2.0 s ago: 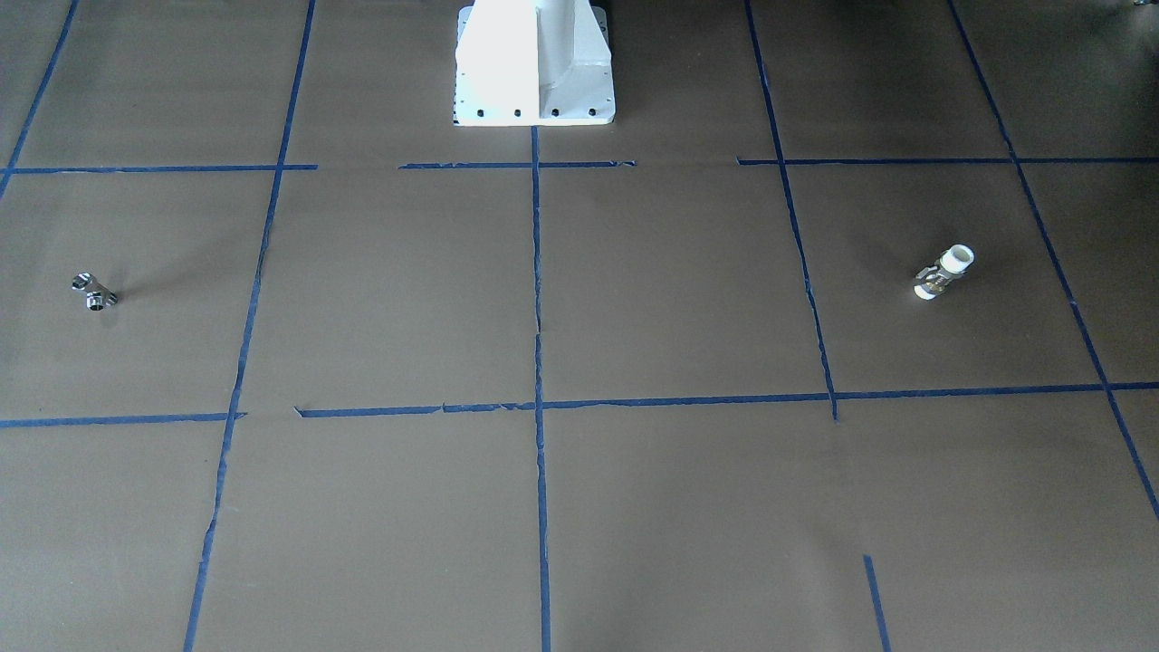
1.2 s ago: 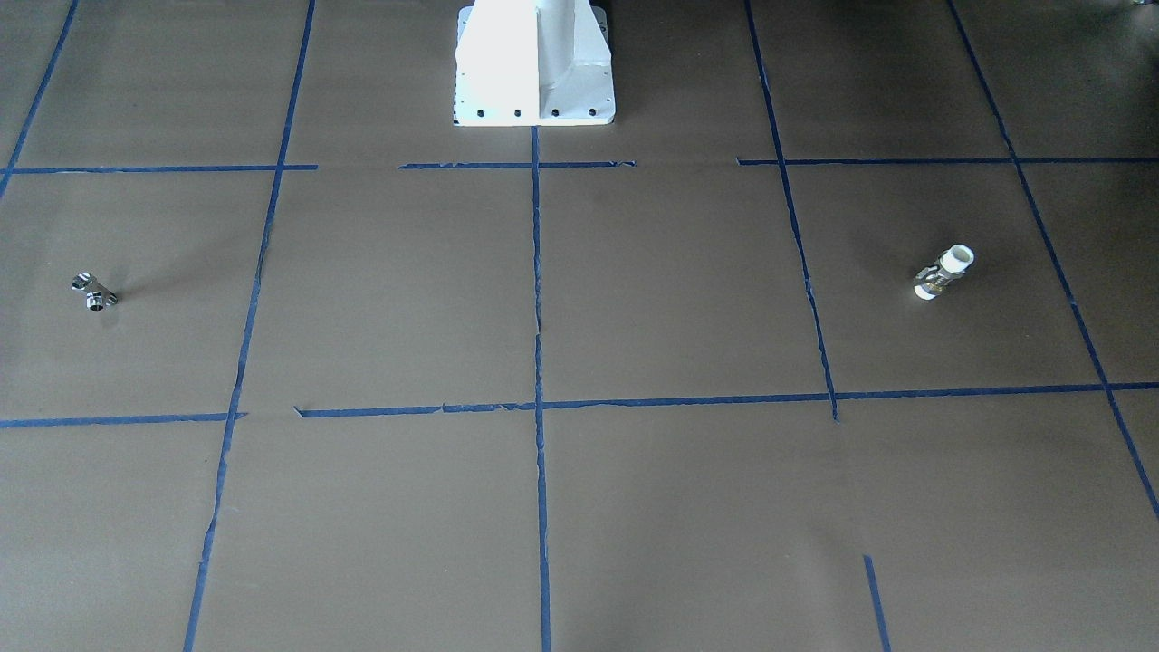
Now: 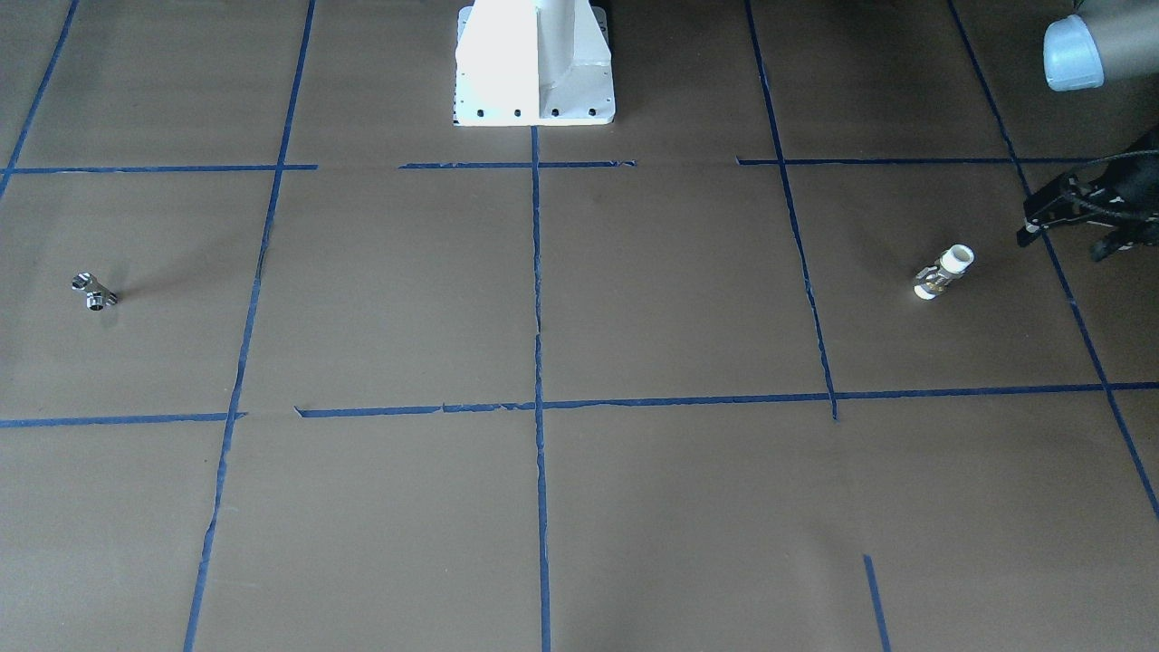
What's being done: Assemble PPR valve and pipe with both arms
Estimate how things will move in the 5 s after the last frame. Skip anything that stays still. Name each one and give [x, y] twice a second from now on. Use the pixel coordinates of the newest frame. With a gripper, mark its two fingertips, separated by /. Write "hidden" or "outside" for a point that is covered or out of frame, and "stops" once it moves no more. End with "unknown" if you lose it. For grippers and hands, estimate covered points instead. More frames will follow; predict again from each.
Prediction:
white PPR valve with metal body: [944, 272] [944, 272] [944, 272] [944, 272] [941, 272] [938, 272] [867, 262] [794, 252] [684, 256] [576, 267] [537, 270]
robot's left gripper: [1093, 256]/[1025, 241] [1005, 265]/[941, 258] [985, 264]/[923, 258] [988, 261]/[926, 255] [977, 263]/[933, 259] [960, 262]/[936, 259] [940, 255]/[916, 254] [844, 245]/[821, 251] [693, 230]/[671, 238] [576, 255]/[554, 265] [548, 256]/[526, 266]

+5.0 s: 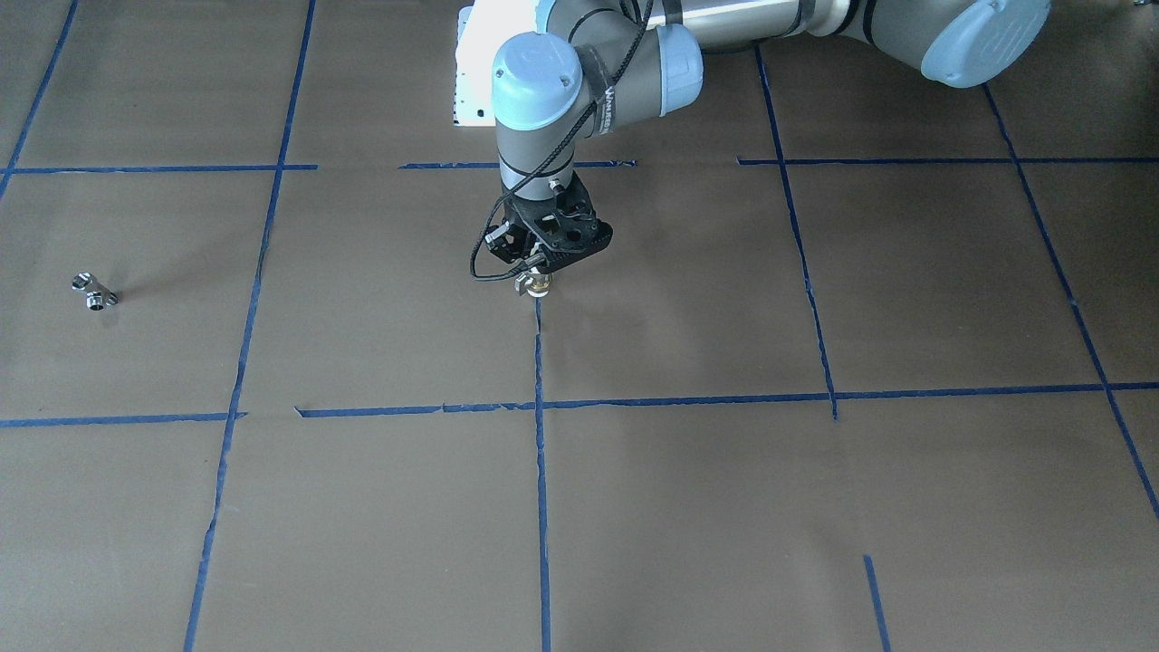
robot's left gripper: [548, 256]/[526, 265] [548, 255]/[526, 265] [553, 252]/[520, 265] [573, 239]/[510, 253] [675, 250]/[610, 249] [896, 290]/[825, 274] [1144, 264]/[1067, 247] outside outside stops
robot's right gripper: outside outside outside outside outside outside outside outside outside [59, 277]/outside [113, 277]/[45, 289]

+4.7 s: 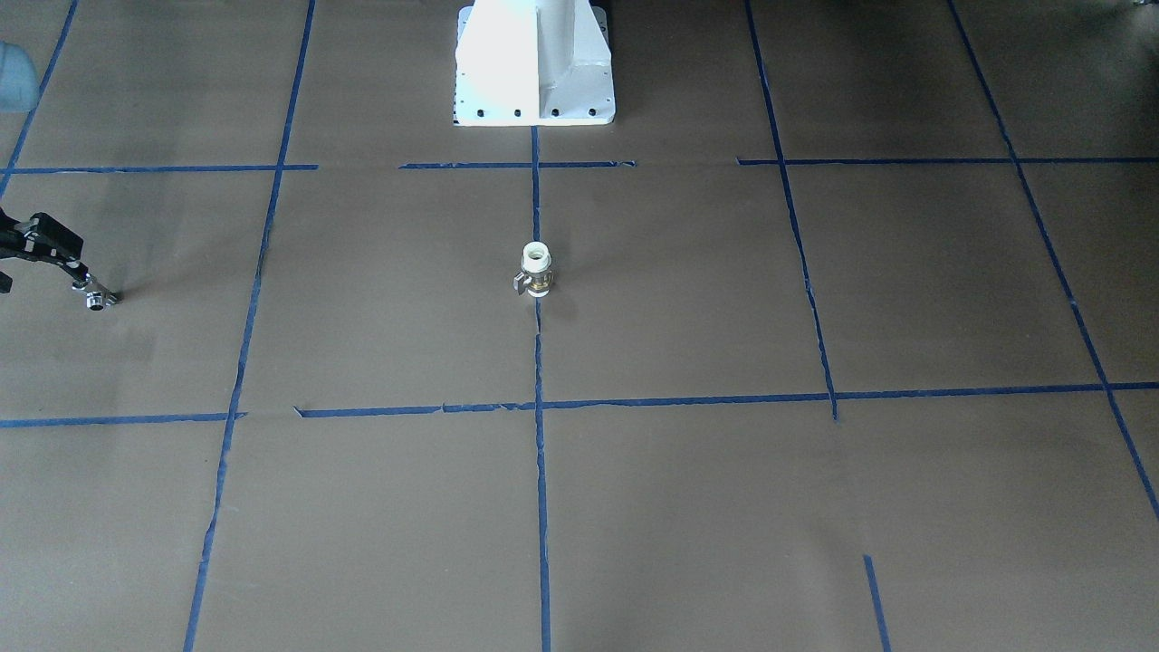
small chrome pipe fitting: [94, 292] [94, 292] [94, 292] [94, 292] [118, 298] [195, 317] [294, 319] [442, 277] [482, 261] [516, 246] [541, 236]
robot's right gripper: [88, 279]/[20, 290] [121, 276]/[54, 289] [124, 279]/[57, 291] [112, 289]/[80, 295] [114, 292]/[94, 296] [172, 320]/[151, 323] [316, 323]/[295, 323] [456, 281]/[435, 280] [532, 243]/[511, 248] [539, 230]/[520, 236] [557, 233]/[538, 239]

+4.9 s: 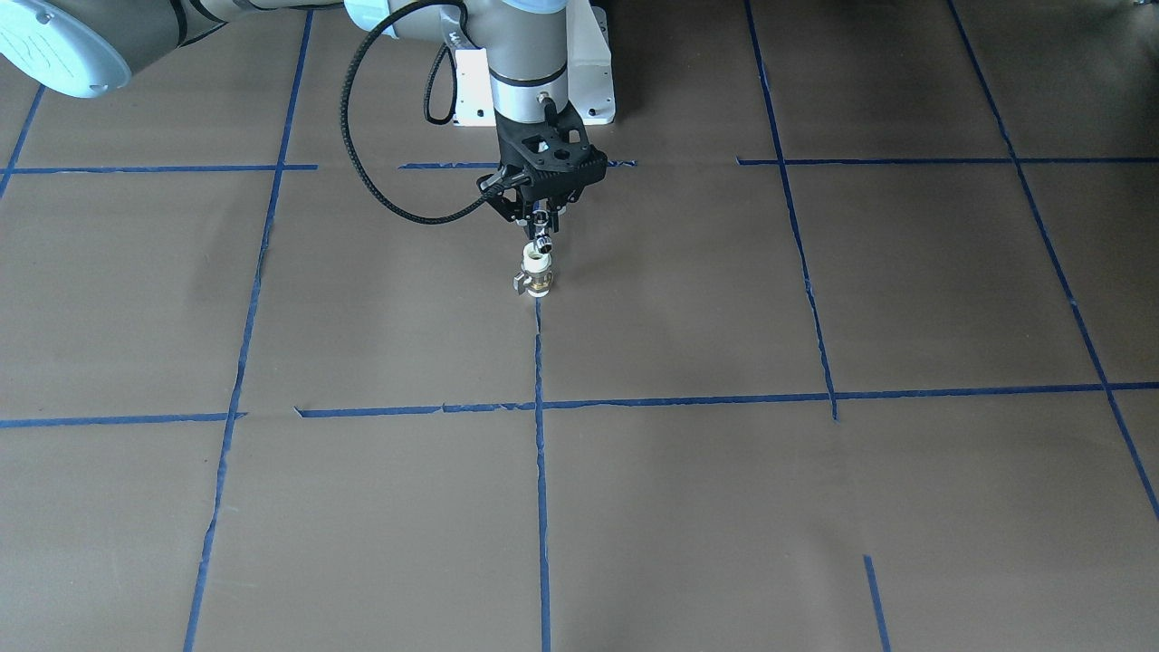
robot's right gripper: [555, 231]/[536, 237] [553, 235]/[533, 241] [550, 235]/[531, 241] [550, 236]/[531, 242] [550, 238]/[531, 244] [548, 242]/[530, 248] [550, 242]/[531, 247] [565, 234]/[517, 248] [566, 237]/[497, 257] [451, 302]/[370, 325] [203, 372]/[114, 403]

